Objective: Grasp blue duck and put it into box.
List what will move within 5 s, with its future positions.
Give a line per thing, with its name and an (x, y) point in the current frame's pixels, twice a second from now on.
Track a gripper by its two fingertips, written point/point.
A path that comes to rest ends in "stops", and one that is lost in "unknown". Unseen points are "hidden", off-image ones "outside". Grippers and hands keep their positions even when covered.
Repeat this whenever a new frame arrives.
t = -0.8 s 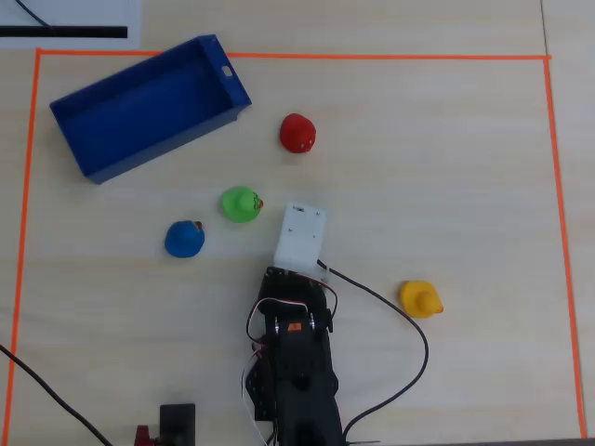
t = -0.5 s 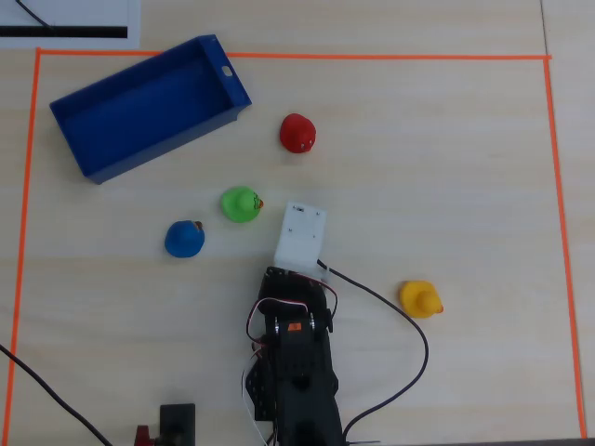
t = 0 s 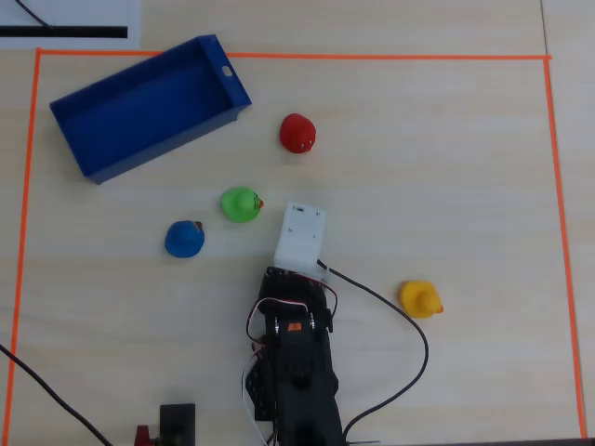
blue rubber duck: (185, 239) (185, 239) (185, 239) (185, 239) (185, 239) (185, 239) hidden hidden hidden hidden (133, 96)
gripper: (287, 275)/(286, 275) (287, 275)/(286, 275) (287, 275)/(286, 275) (287, 275)/(287, 275) (287, 273)/(266, 269) (212, 230)/(174, 223) (202, 243)/(163, 237) (200, 239)/(161, 233) (203, 237)/(194, 236) (203, 171)/(195, 167) (146, 95)/(138, 91)

